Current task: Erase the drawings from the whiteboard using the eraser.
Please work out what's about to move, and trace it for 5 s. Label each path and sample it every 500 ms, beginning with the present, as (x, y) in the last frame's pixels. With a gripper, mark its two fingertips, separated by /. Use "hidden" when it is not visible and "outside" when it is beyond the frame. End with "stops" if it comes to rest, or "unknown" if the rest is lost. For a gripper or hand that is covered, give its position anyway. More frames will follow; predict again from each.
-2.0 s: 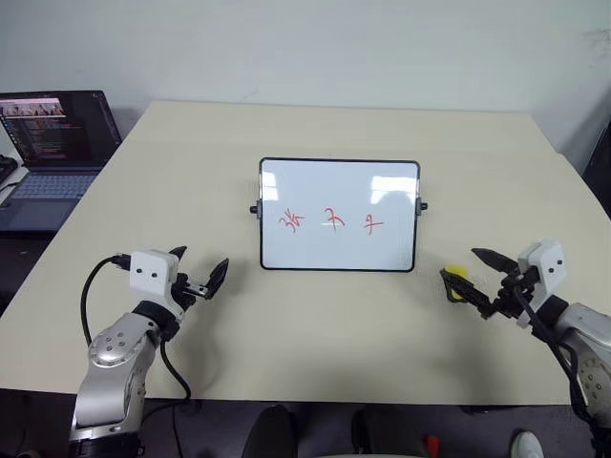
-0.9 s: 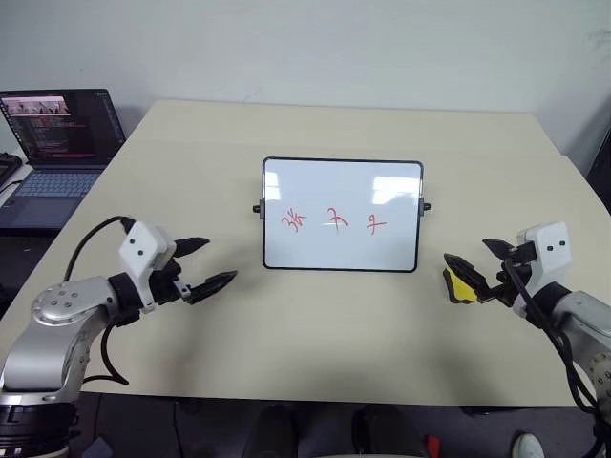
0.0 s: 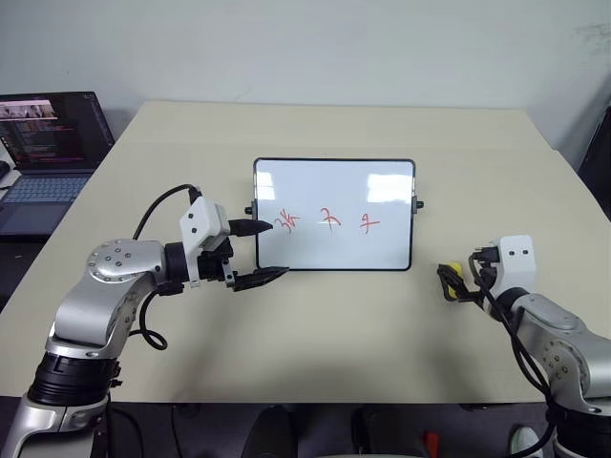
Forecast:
yellow and black eraser: (456, 283) (456, 283) (456, 282) (453, 277) (424, 234) (305, 215) (285, 207) (283, 226) (280, 232) (283, 220) (286, 214)
left gripper: (273, 226)/(289, 269) (274, 227)/(290, 269) (271, 226)/(287, 267) (264, 233)/(284, 272) (206, 249)/(238, 276) (207, 252)/(238, 279) (212, 249)/(241, 277) (215, 245)/(243, 275) stops
right gripper: (438, 266)/(477, 256) (433, 274)/(471, 267) (435, 271)/(467, 266) (439, 267)/(461, 262) (402, 233)/(424, 221) (288, 221)/(303, 201) (274, 213)/(284, 193) (271, 234)/(279, 214) (267, 239)/(277, 219) (269, 226)/(280, 207) (273, 219)/(284, 200)

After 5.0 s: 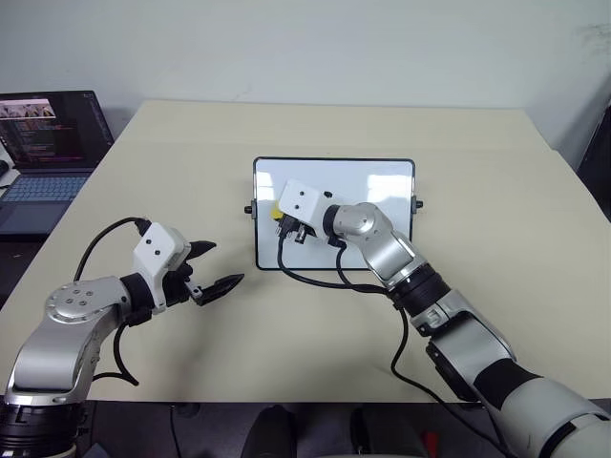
yellow and black eraser: (286, 214) (289, 227) (296, 214) (305, 212) (305, 233) (294, 223) (290, 225) (292, 227) (302, 244) (305, 228) (338, 231)
left gripper: (217, 244)/(244, 274) (219, 243)/(246, 274) (222, 245)/(249, 275) (222, 246)/(249, 277) (224, 245)/(251, 276) (224, 245)/(251, 275) (228, 247)/(255, 278) (231, 248)/(258, 278) (235, 248)/(261, 279) (235, 248)/(261, 279) (244, 238)/(269, 269)
right gripper: (273, 219)/(284, 200) (277, 234)/(286, 214) (284, 220)/(294, 201) (292, 219)/(302, 198) (293, 241)/(301, 221) (284, 232)/(290, 212) (281, 235)/(286, 215) (283, 237)/(288, 217) (292, 254)/(298, 234) (293, 235)/(302, 215) (321, 235)/(336, 218)

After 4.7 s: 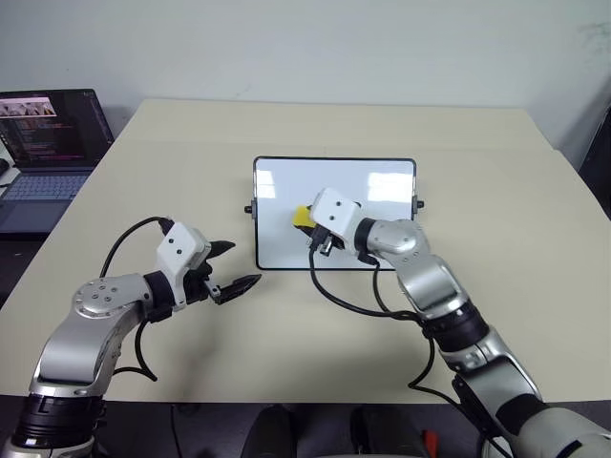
yellow and black eraser: (309, 219) (356, 239) (371, 241) (342, 220) (328, 212) (325, 219) (333, 229) (340, 230) (345, 219) (346, 211) (346, 219)
left gripper: (236, 244)/(262, 275) (250, 234)/(275, 266) (255, 230)/(280, 262) (253, 234)/(279, 265) (255, 235)/(281, 267) stops
right gripper: (294, 225)/(307, 206) (339, 241)/(355, 226) (351, 242)/(369, 228) (325, 224)/(340, 206) (315, 218)/(327, 198) (313, 225)/(323, 206) (320, 237)/(329, 216) (328, 238)/(337, 218) (333, 226)/(342, 206) (334, 218)/(344, 198) (334, 227)/(343, 207)

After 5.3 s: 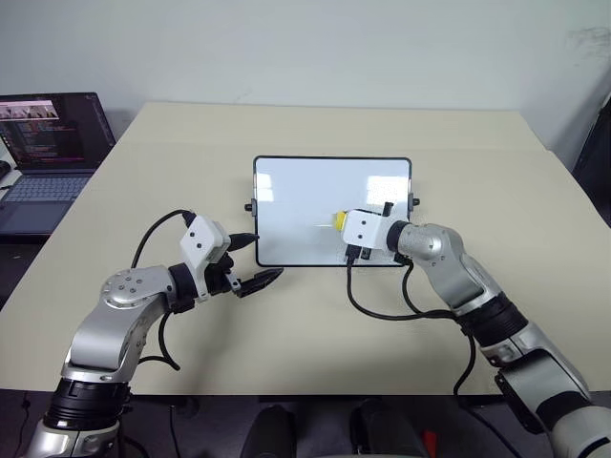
yellow and black eraser: (349, 223) (362, 235) (378, 241) (376, 219) (368, 233) (381, 217) (386, 213) (378, 221) (374, 237) (368, 204) (386, 220)
left gripper: (260, 237)/(284, 268) (264, 233)/(288, 266) (272, 228)/(294, 263) (281, 234)/(299, 272) (282, 241)/(300, 279) stops
right gripper: (338, 231)/(346, 211) (348, 240)/(360, 222) (360, 242)/(378, 228) (360, 220)/(379, 208) (352, 235)/(369, 220) (366, 219)/(382, 203) (371, 215)/(387, 200) (363, 224)/(378, 208) (360, 241)/(372, 223) (356, 208)/(369, 191) (372, 223)/(387, 207)

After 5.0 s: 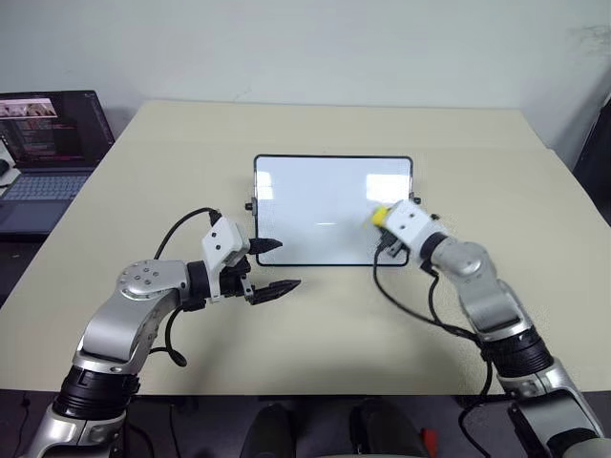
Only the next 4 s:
yellow and black eraser: (386, 220) (379, 234) (403, 237) (434, 254) (447, 263) (449, 268) (451, 271) hidden (453, 272)
left gripper: (284, 244)/(301, 281) (284, 241)/(303, 279) (306, 238)/(321, 278) (332, 234)/(342, 278) (353, 243)/(357, 288) (363, 251)/(366, 298) (343, 255)/(351, 297) (235, 237)/(272, 256) (193, 241)/(240, 250)
right gripper: (372, 223)/(387, 207) (366, 237)/(379, 220) (388, 237)/(405, 223) (418, 251)/(438, 240) (430, 257)/(454, 248) (430, 260)/(459, 251) (423, 254)/(459, 244) (389, 236)/(426, 218) (406, 260)/(445, 243)

